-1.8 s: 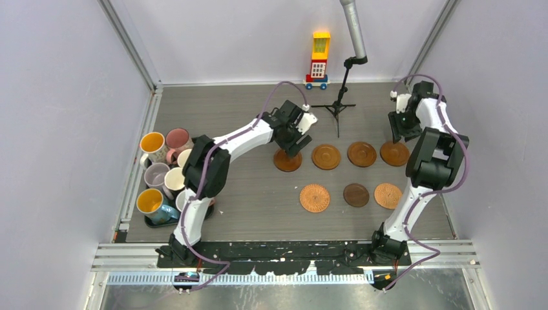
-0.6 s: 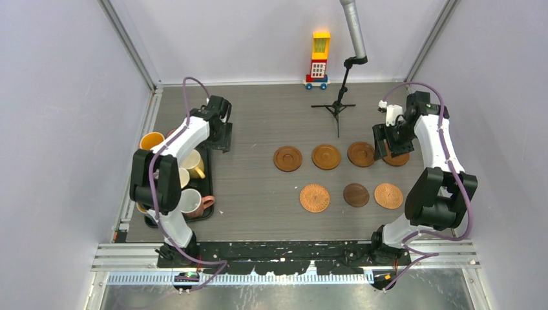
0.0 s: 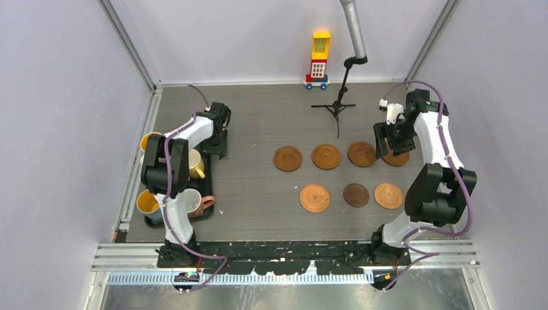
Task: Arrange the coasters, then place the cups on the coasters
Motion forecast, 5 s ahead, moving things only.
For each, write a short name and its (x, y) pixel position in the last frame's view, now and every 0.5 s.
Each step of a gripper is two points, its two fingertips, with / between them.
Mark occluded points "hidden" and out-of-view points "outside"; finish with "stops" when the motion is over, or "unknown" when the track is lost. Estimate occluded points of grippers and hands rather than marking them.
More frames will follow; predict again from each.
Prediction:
black tray: (179, 182) (183, 180) (201, 172) (207, 170) stops
salmon mug with white inside: (193, 204) (195, 203) (214, 195) (219, 192) (219, 192) (219, 192) (219, 193) (218, 194) (222, 187) (234, 164) (278, 135)
yellow mug: (193, 164) (198, 163) (217, 156) (223, 153) stops
black mug with cream inside: hidden (185, 179) (204, 172) (210, 170) stops
blue mug with orange inside: (155, 206) (157, 203) (178, 192) (184, 189) stops
white patterned mug with orange inside: (153, 148) (162, 144) (182, 137) (188, 134) hidden (188, 134) stops
robot's left gripper: (208, 157)/(219, 157) (217, 159)/(218, 159) (235, 151)/(236, 152) (240, 142)/(256, 143) (207, 113)/(232, 117) (169, 134)/(193, 129) (171, 139)/(195, 133) (165, 144)/(190, 137) (164, 144)/(188, 137) (164, 143)/(189, 135) (167, 134)/(191, 128)
robot's right gripper: (377, 157)/(393, 155) (377, 157)/(393, 155) (378, 157)/(393, 155) (369, 152)/(384, 150) (312, 145)/(323, 138) (256, 177)/(260, 163) (239, 198)/(238, 184) (234, 198)/(234, 188) (233, 196)/(232, 192) (232, 180)/(233, 177) (289, 136)/(291, 133)

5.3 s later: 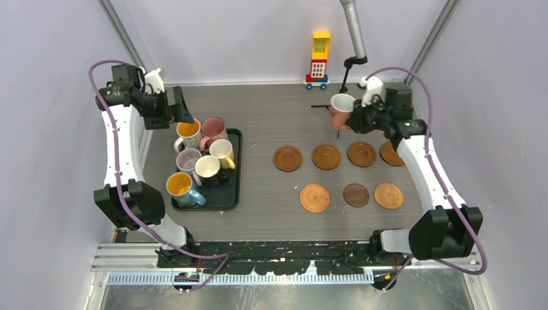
salmon mug with white inside: (342, 111) (402, 127) (401, 142) stops
robot's left gripper: (170, 126)/(193, 120) (171, 125)/(194, 118) (169, 125)/(192, 119) (168, 126)/(191, 119) (167, 128)/(191, 121) (165, 128)/(189, 122) (166, 128)/(190, 122) (165, 129)/(190, 124) (158, 132)/(184, 129) (156, 139)/(183, 134) (153, 140)/(180, 134)
robot's right gripper: (347, 122)/(350, 121) (405, 137)/(409, 137) (405, 151)/(409, 150) (406, 152)/(409, 151) (405, 151)/(409, 150) (402, 155)/(409, 152) (404, 159)/(417, 154) (406, 130)/(425, 122) (329, 98)/(345, 90) (251, 151)/(265, 139) (232, 160)/(242, 150)

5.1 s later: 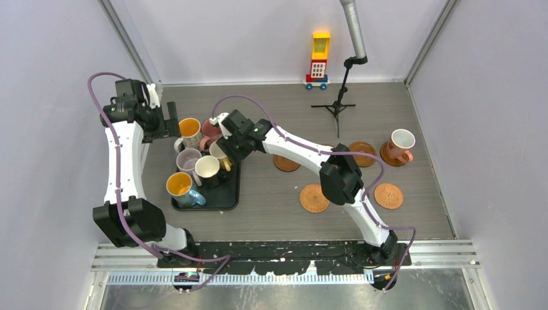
yellow mug: (222, 154) (222, 154) (222, 154) (222, 154) (221, 154) (223, 154) (235, 153) (287, 146) (340, 138) (367, 138) (366, 143)
robot's left gripper: (153, 140)/(180, 134) (152, 141)/(179, 136) (152, 141)/(179, 136) (150, 141)/(178, 136) (149, 142)/(177, 137) (148, 141)/(176, 136) (147, 139)/(176, 136) (147, 133)/(176, 131) (154, 130)/(181, 129) stops
robot's right gripper: (231, 162)/(240, 153) (232, 161)/(242, 153) (222, 164)/(233, 155) (227, 168)/(237, 160) (228, 164)/(235, 159) (233, 163)/(235, 161) (239, 163)/(241, 161) (290, 133)/(292, 131) (350, 146)/(353, 145) (372, 153)/(375, 153) (372, 157)/(375, 156)

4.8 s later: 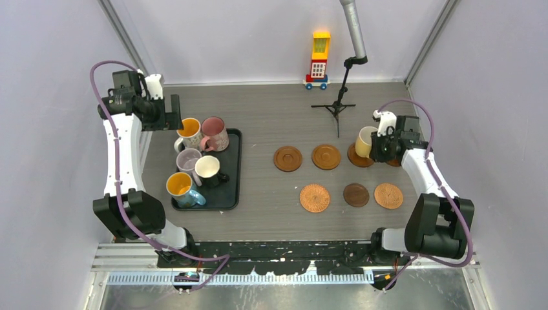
black mug with cream inside: (210, 170) (210, 170) (210, 170) (210, 170) (210, 170) (210, 170) (210, 170) (210, 170) (209, 171) (211, 172) (222, 162)
robot's left gripper: (156, 128)/(182, 127) (156, 129)/(183, 127) (155, 129)/(182, 127) (156, 130)/(183, 127) (156, 132)/(183, 130) (156, 132)/(183, 130) (156, 135)/(183, 132) (152, 137)/(180, 134) stops
robot's right gripper: (371, 155)/(374, 155) (371, 158)/(374, 157) (366, 159)/(380, 156) (371, 160)/(386, 155) (377, 156)/(391, 151) (364, 143)/(378, 136) (283, 151)/(292, 140) (233, 179)/(240, 166) (219, 185)/(224, 174) (223, 181)/(225, 178) (233, 176)/(235, 172)

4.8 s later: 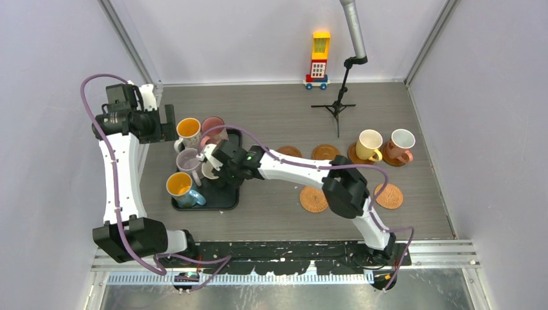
black mug with cream inside: (215, 172) (234, 146) (295, 137) (324, 138) (329, 145) stops
robot's left gripper: (149, 140)/(177, 136) (152, 139)/(180, 136) (156, 137)/(183, 134) (158, 136)/(184, 132) (159, 136)/(185, 132) (159, 136)/(185, 132) (159, 136)/(185, 132) (159, 136)/(185, 132) (159, 137)/(185, 131) (146, 144)/(173, 136) (142, 151)/(170, 142)
robot's right gripper: (231, 182)/(232, 178) (247, 158)/(250, 155) (311, 146)/(314, 144) (334, 159)/(337, 157) (336, 161)/(339, 160) (335, 162)/(338, 160) (333, 162)/(339, 159) (331, 161)/(346, 154) (311, 149)/(325, 139) (236, 169)/(245, 155) (198, 208)/(204, 192)

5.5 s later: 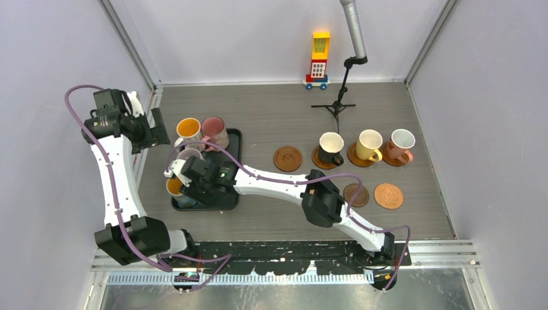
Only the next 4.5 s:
blue mug with orange inside: (183, 191) (194, 190) (207, 183) (211, 181) (212, 175) (214, 169) (230, 156) (273, 140) (289, 144) (289, 147)
robot's right gripper: (197, 201)/(201, 193) (205, 197)/(207, 193) (224, 190)/(226, 186) (220, 190)/(226, 181) (224, 190)/(227, 186) (227, 189)/(229, 184) (238, 164)/(242, 160) (283, 155)/(287, 152) (293, 155)/(297, 153) (293, 162)/(298, 159)

